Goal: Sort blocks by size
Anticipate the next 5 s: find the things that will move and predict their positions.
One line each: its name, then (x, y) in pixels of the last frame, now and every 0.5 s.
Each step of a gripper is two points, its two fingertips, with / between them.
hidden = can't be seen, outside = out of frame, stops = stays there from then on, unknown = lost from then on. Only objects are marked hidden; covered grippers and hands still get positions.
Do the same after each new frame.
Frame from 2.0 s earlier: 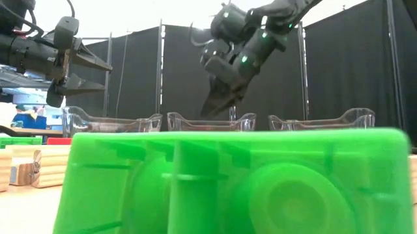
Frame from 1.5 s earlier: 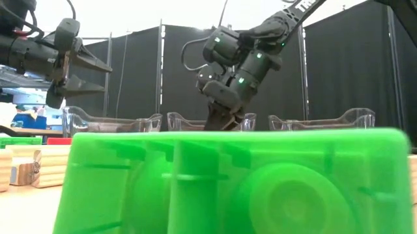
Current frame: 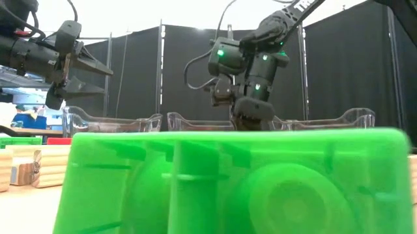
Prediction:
blue block: hidden hidden hidden hidden hidden hidden hidden (236, 92) (234, 104) hidden hidden
robot's right gripper: (234, 156)/(233, 155) (199, 92)/(201, 92) (207, 91)/(215, 95) (273, 92)/(271, 107) (308, 125)/(301, 131) (307, 148)/(298, 149) (304, 167)/(298, 165) (229, 96)/(231, 98) (226, 83)/(231, 84) (215, 73)/(222, 81) (189, 98)/(191, 101)

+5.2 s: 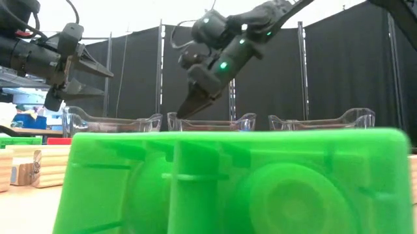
blue block: hidden hidden hidden hidden hidden hidden hidden (205, 99) (200, 113) (194, 132) hidden
robot's right gripper: (177, 113)/(181, 114) (205, 146)/(207, 144) (239, 110)/(234, 113) (242, 130)/(225, 127) (240, 135)/(214, 128) (247, 155)/(223, 149) (241, 157)/(229, 153) (188, 100)/(188, 98) (202, 102)/(207, 97) (193, 99)/(196, 102) (158, 90)/(165, 93)

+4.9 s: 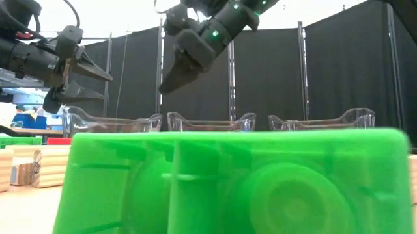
blue block: hidden hidden hidden hidden (166, 104) (203, 131) hidden hidden hidden hidden hidden
robot's left gripper: (104, 97)/(111, 79) (104, 97)/(110, 79) (103, 101)/(110, 83) (103, 104)/(110, 86) stops
robot's right gripper: (161, 90)/(165, 90) (157, 109)/(168, 111) (159, 153)/(171, 150) (167, 153)/(174, 153) (175, 88)/(180, 89) (203, 104)/(213, 103) (212, 99)/(216, 108) (216, 136)/(217, 136) (212, 136)/(216, 136) (231, 161)/(233, 158) (207, 126)/(211, 128)

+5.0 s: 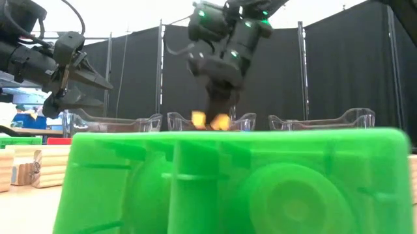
yellow block: (210, 121) (212, 97) hidden hidden hidden hidden hidden hidden hidden hidden hidden
red block: hidden hidden hidden hidden hidden (228, 118) (220, 119) hidden hidden hidden hidden
robot's right gripper: (207, 126)/(211, 128) (205, 97)/(210, 98) (218, 94)/(222, 106) (279, 137)/(265, 145) (268, 162)/(264, 163) (217, 115)/(218, 115) (213, 104)/(218, 104) (221, 89)/(221, 104) (228, 116)/(211, 124) (237, 144)/(222, 150) (234, 162)/(227, 160)

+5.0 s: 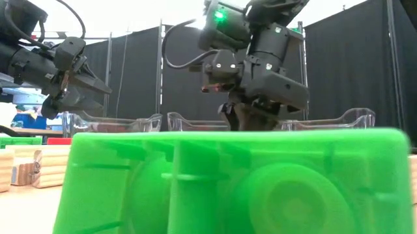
green block: hidden (181, 97) (157, 60) (146, 83) (139, 98) hidden hidden hidden hidden hidden hidden
robot's left gripper: (102, 107)/(110, 92) (102, 107)/(110, 92) (102, 107)/(110, 92) (102, 109)/(110, 93) (102, 109)/(111, 93) (93, 122)/(103, 107) (81, 106)/(90, 103) (63, 124)/(63, 124) (59, 132)/(59, 132) (46, 146)/(46, 146) (112, 152)/(112, 152)
robot's right gripper: (234, 162)/(227, 160) (187, 107)/(188, 108) (157, 65)/(164, 68) (143, 88)/(151, 92) (134, 94)/(147, 98) (149, 44)/(160, 50) outside outside outside outside outside

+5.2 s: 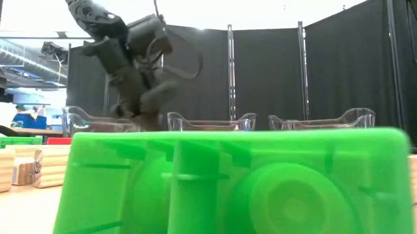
robot's left gripper: (158, 139)/(158, 139) (164, 124)/(164, 124) (158, 152)/(158, 152) (207, 127)/(207, 127) (202, 75)/(202, 75) (185, 58)/(185, 58) (178, 59)/(178, 59) outside (84, 2)/(84, 2) (94, 34)/(94, 34) (95, 51)/(95, 50)
robot's right gripper: outside outside outside (239, 4)/(240, 10) (285, 53)/(279, 62) (306, 108)/(295, 116) (302, 127)/(290, 131) (303, 150)/(299, 152) (292, 167)/(289, 168) (270, 141)/(269, 142) (211, 88)/(217, 89)

